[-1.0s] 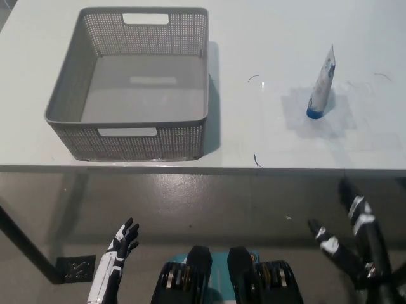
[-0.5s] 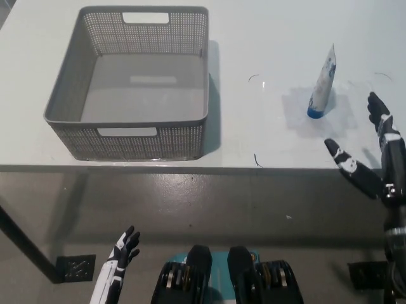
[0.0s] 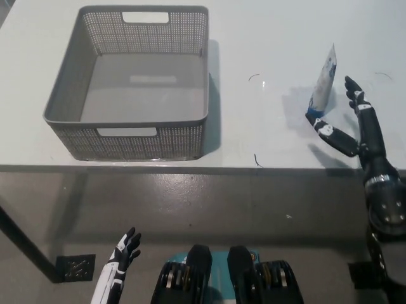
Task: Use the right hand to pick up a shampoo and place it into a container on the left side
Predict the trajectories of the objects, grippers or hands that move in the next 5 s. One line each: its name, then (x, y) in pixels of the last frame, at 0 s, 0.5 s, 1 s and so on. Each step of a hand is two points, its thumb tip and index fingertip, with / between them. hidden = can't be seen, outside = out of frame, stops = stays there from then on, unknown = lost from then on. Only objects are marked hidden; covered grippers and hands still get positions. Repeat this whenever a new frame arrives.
white shampoo tube with blue cap: (322, 85) (321, 84) (324, 84) (325, 84) (339, 98) (331, 63) (298, 18) (216, 9) (165, 43) (172, 96) (161, 130)
left robot hand: (140, 251)/(134, 228) (139, 251)/(133, 227) (139, 251)/(133, 227) (139, 248)/(134, 225) (139, 247)/(134, 224) (139, 246)/(134, 223) (140, 246)/(134, 222) (141, 244)/(136, 220) (145, 244)/(141, 221) (148, 244)/(144, 220) (149, 243)/(145, 220)
right robot hand: (307, 114)/(347, 77) (296, 96)/(331, 63) (294, 92)/(333, 64) (300, 70)/(321, 54) (318, 88)/(322, 58) (310, 50)/(318, 17) (278, 2)/(289, 0) (193, 0)/(200, 0) (139, 3)/(140, 0) (152, 32)/(152, 21) (153, 30)/(176, 15)

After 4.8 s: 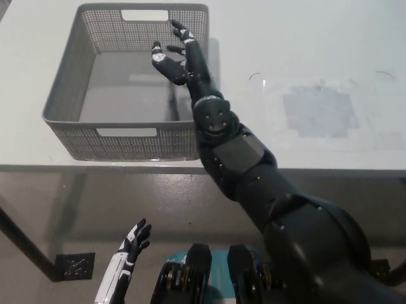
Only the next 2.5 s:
white shampoo tube with blue cap: (173, 122) (142, 142) (130, 149) stops
right robot hand: (157, 42)/(172, 21) (148, 13)/(181, 6) (197, 0)/(244, 0) (281, 69)/(332, 35) (312, 197)/(356, 147) (308, 262)/(344, 217)

